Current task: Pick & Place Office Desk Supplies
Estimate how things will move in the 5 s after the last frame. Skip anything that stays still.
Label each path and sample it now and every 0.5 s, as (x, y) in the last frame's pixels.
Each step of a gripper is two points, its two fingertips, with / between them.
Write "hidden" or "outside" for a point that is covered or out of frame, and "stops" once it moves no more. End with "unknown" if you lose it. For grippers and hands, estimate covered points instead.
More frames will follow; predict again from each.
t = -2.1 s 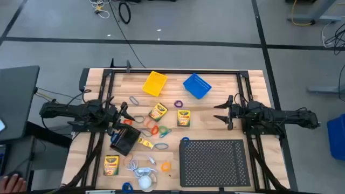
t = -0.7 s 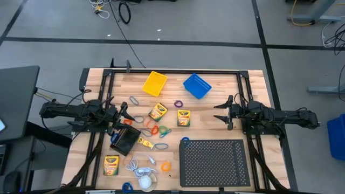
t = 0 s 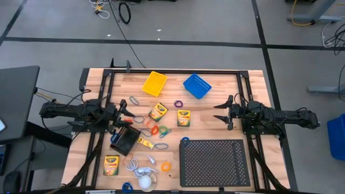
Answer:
robot's left gripper: (136, 117)/(134, 123) (136, 115)/(134, 122) (136, 106)/(135, 113) (137, 109)/(137, 115) (140, 112)/(139, 118) (141, 110)/(141, 117) (144, 106)/(145, 117) (148, 106)/(150, 116) stops
robot's right gripper: (213, 115)/(214, 107) (213, 114)/(214, 106) (216, 107)/(217, 99) (218, 96)/(221, 92) (212, 104)/(215, 100) (199, 111)/(201, 102) (189, 118)/(189, 109) (187, 115)/(186, 107) (185, 114)/(184, 107) (186, 116)/(186, 109) (186, 115)/(186, 113)

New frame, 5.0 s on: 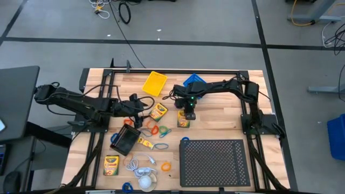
yellow crayon box: (183, 119) (185, 122) (184, 119) (184, 110) hidden (163, 98) (161, 96) (160, 95) (158, 95) (154, 97) (138, 108)
robot's left gripper: (148, 106)/(150, 116) (148, 105)/(150, 116) (148, 105)/(151, 116) (148, 106)/(151, 116) (150, 104)/(153, 115) (159, 98)/(163, 108) (163, 92)/(167, 100) (165, 92)/(168, 100) (165, 92)/(167, 95) (160, 96)/(161, 99) (142, 107)/(143, 111)
robot's right gripper: (186, 115)/(186, 113) (188, 116)/(188, 116) (187, 111)/(187, 111) (188, 101)/(188, 101) (186, 96)/(186, 96) (175, 91)/(175, 91) (175, 90)/(175, 90) (172, 89)/(172, 89) (171, 90)/(171, 90) (169, 94)/(169, 92) (166, 111)/(164, 103)

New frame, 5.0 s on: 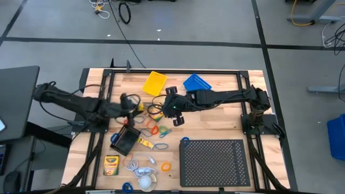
yellow crayon box: (138, 108) (135, 118) (132, 128) (131, 133) (130, 134) stops
robot's left gripper: (142, 107)/(143, 111) (134, 125)/(134, 129) (130, 132)/(129, 136) (130, 131)/(130, 135) (131, 132)/(131, 136) (132, 128)/(131, 141) (132, 128)/(132, 141) (131, 135)/(128, 149) (114, 152)/(114, 164) (112, 153)/(114, 165) (110, 153)/(112, 165)
robot's right gripper: (166, 111)/(164, 103) (158, 123)/(155, 116) (155, 128)/(152, 121) (156, 129)/(153, 122) (156, 130)/(153, 122) (157, 130)/(154, 123) (157, 129)/(154, 122) (158, 130)/(155, 123) (163, 134)/(160, 127) (164, 136)/(161, 129) (164, 137)/(161, 130)

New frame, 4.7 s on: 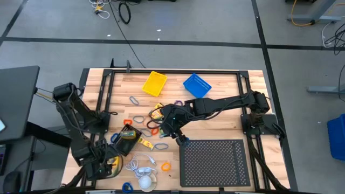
yellow crayon box: (111, 165) (111, 165) (112, 165) (112, 164) (113, 162) (114, 157) (121, 144) (127, 131) (131, 122) (136, 112) (139, 109)
robot's left gripper: (111, 154)/(112, 166) (113, 157)/(115, 168) (109, 153)/(111, 164) (110, 158)/(110, 159) (110, 158)/(110, 158) (109, 153)/(109, 153) (108, 145)/(108, 145) (122, 127)/(122, 127) (130, 114)/(130, 114) (134, 106)/(134, 106) (135, 106)/(135, 106)
robot's right gripper: (164, 136)/(161, 129) (164, 137)/(161, 130) (165, 137)/(161, 130) (165, 137)/(161, 130) (166, 138)/(162, 131) (159, 148)/(155, 141) (150, 144)/(146, 135) (146, 133)/(143, 124) (144, 120)/(144, 112) (144, 114)/(144, 105) (144, 110)/(144, 102)

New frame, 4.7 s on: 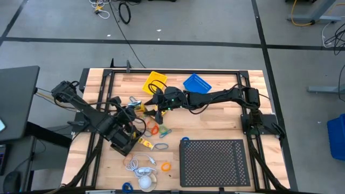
yellow crayon box: (128, 135) (128, 135) (128, 135) (128, 135) (128, 135) (128, 135) (128, 134) (129, 131) (133, 130) stops
yellow crayon box: (138, 108) (139, 110) (140, 111) (140, 114) (139, 116) stops
robot's left gripper: (134, 106)/(134, 106) (137, 106)/(137, 106) (139, 109)/(139, 110) (124, 111)/(127, 117) (122, 138)/(123, 145) (125, 148)/(125, 148) (128, 141)/(128, 141) (127, 136)/(127, 136) (130, 134)/(130, 134) (128, 134)/(128, 134) (128, 130)/(128, 130)
robot's right gripper: (144, 111)/(145, 103) (144, 112)/(144, 104) (143, 114)/(143, 111) (141, 118)/(141, 114) stops

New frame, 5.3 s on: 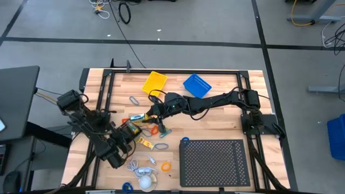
yellow crayon box: (139, 119) (138, 119) (138, 119) (138, 120) (143, 127) (158, 137) (140, 126) (139, 118) (139, 118) (137, 119) (127, 125)
robot's left gripper: (127, 131)/(127, 131) (126, 130)/(127, 130) (129, 116)/(133, 124) (127, 116)/(133, 125) (125, 122)/(128, 133) (125, 126)/(128, 137) (131, 121)/(136, 132) (135, 115)/(141, 124) (138, 113)/(141, 118) (135, 117)/(137, 120) (122, 121)/(124, 124)
robot's right gripper: (142, 121)/(142, 118) (141, 122)/(140, 118) (141, 122)/(140, 118) (141, 121)/(139, 118) (147, 130)/(144, 127) (160, 141)/(156, 138) (142, 125)/(140, 121) (140, 121)/(139, 117) (141, 123)/(140, 119) (143, 127)/(139, 116) (150, 134)/(145, 126)

